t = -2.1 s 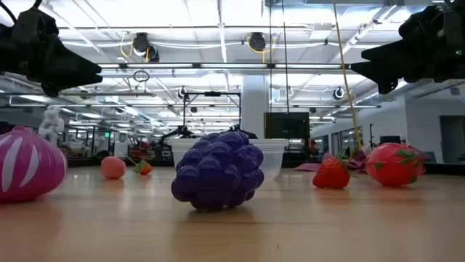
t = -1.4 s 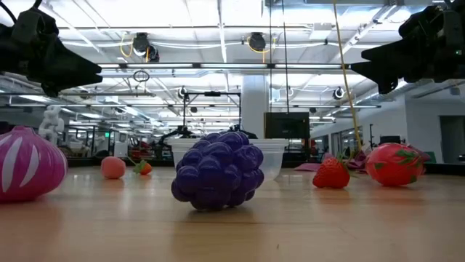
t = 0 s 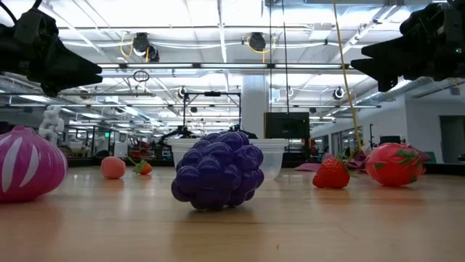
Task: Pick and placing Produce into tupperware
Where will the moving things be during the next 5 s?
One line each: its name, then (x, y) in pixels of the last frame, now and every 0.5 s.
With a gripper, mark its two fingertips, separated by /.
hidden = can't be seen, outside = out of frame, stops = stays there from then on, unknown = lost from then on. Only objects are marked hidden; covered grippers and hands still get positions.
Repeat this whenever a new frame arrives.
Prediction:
robot's left gripper: (102, 78)/(101, 70) (102, 77)/(102, 69) (99, 18)/(95, 4) outside (86, 7)/outside (91, 6)/outside (96, 11)/outside (92, 16)/(90, 5) stops
robot's right gripper: (360, 62)/(351, 72) (361, 33)/(351, 48) outside outside outside outside/(325, 12) (345, 26)/(334, 39) (375, 45)/(359, 57) (373, 46)/(360, 59) (374, 53)/(365, 66) (361, 65)/(370, 76)

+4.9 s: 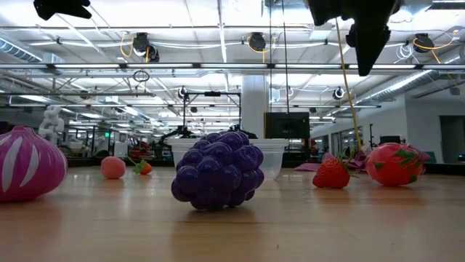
robot's right gripper: (364, 59)/(366, 71) (399, 94)/(417, 104) (382, 122)/(402, 133) (375, 128)/(395, 139) (375, 128)/(395, 139) (374, 130)/(395, 141) (373, 130)/(394, 141) (380, 149)/(402, 159) (382, 154)/(404, 164) stops

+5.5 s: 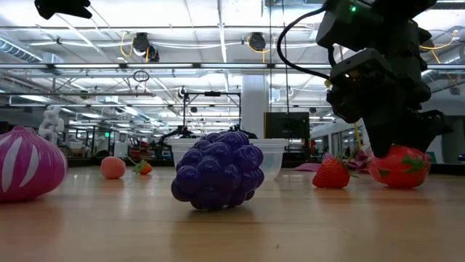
red toy dragon fruit: (400, 166) (407, 163) (399, 158) (368, 142) (300, 91) (250, 44) (232, 77) (241, 111) (249, 132) (249, 140) (248, 141)
robot's left gripper: (92, 16)/(90, 5) (92, 16)/(91, 5) (92, 16)/(90, 5) (92, 16)/(91, 5) (92, 16)/(91, 5) (94, 16)/(92, 6) (97, 18)/(96, 9) (96, 21)/(94, 13) stops
robot's right gripper: (388, 161)/(410, 170) (402, 167)/(421, 171) (394, 165)/(413, 170) (351, 141)/(368, 154) (267, 65)/(278, 87) (236, 39)/(245, 60) (223, 82)/(233, 96) (239, 117)/(248, 126) (248, 139)/(256, 145) (247, 146)/(253, 151) (246, 145)/(253, 151)

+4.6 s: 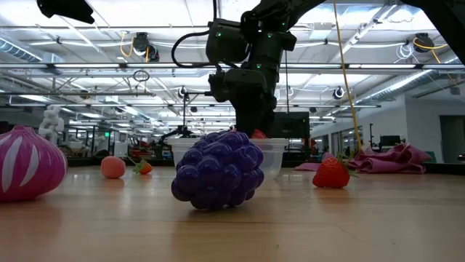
red toy dragon fruit: (248, 141) (248, 141) (248, 141) (248, 141) (248, 141) (248, 141) (246, 140) (242, 139) (242, 140) (247, 144) (254, 154)
robot's right gripper: (246, 145)/(252, 151) (246, 145)/(253, 151) (246, 145)/(254, 151) (246, 145)/(254, 151) (246, 144)/(253, 151) (247, 145)/(254, 151) (241, 143)/(249, 150) (240, 143)/(247, 149) (240, 144)/(248, 149) (245, 147)/(253, 152) (251, 158)/(259, 161)

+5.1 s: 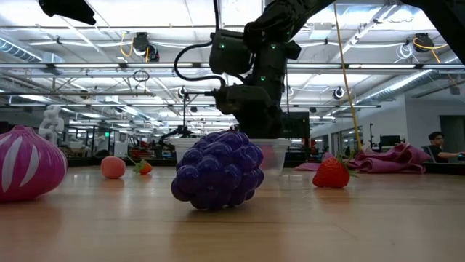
red toy dragon fruit: (255, 156) (250, 153) (245, 150) (240, 147) (238, 146) (238, 146) (238, 146) (238, 146) (238, 146) (234, 140) (228, 130)
robot's right gripper: (252, 159)/(260, 162) (245, 156)/(252, 160) (237, 151)/(245, 158) (237, 151)/(245, 158) (235, 150)/(243, 158) (235, 150)/(243, 158) (235, 150)/(244, 158) (235, 150)/(244, 158) (235, 150)/(243, 158) (235, 150)/(243, 157) (223, 133)/(232, 142)

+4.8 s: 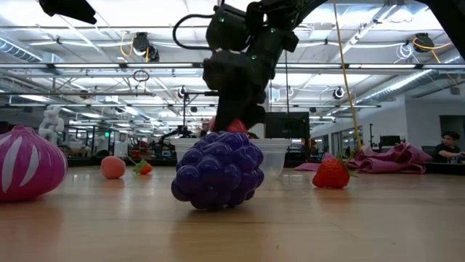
robot's right gripper: (223, 132)/(231, 142) (224, 134)/(234, 142) (226, 135)/(235, 143) (231, 139)/(240, 145) (229, 139)/(241, 145) (238, 113)/(249, 120) (258, 95)/(267, 103) (271, 94)/(278, 102) (267, 91)/(271, 100) (275, 90)/(278, 101) (286, 94)/(288, 104)

